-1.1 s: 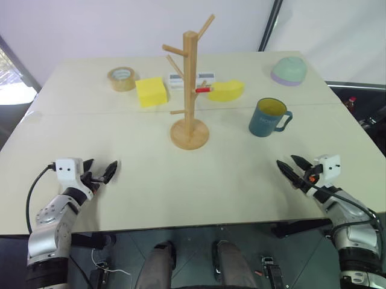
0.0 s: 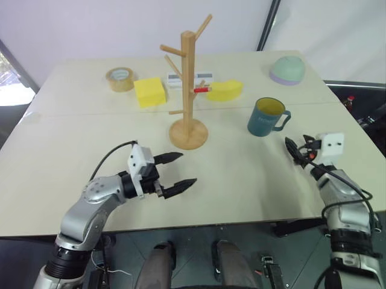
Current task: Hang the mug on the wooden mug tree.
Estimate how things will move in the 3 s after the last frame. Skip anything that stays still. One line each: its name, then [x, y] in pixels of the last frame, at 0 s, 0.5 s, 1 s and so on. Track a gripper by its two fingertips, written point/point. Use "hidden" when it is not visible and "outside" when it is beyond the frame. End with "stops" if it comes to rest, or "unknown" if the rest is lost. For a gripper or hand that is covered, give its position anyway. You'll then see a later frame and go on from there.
teal mug with yellow interior: [268, 117] [268, 117] [268, 117] [245, 121] [222, 119] [209, 115] [197, 112]
left gripper: [183, 154]/[197, 179] [195, 157]/[208, 184] [196, 156]/[209, 184] [170, 147]/[185, 170] [154, 140]/[170, 161] [154, 135]/[170, 157] [154, 130]/[170, 154]
right gripper: [286, 137]/[303, 135] [278, 129]/[291, 126] [277, 125]/[285, 120] [258, 115]/[260, 109] [237, 107]/[237, 98] [222, 105]/[222, 95] [207, 102]/[207, 91]

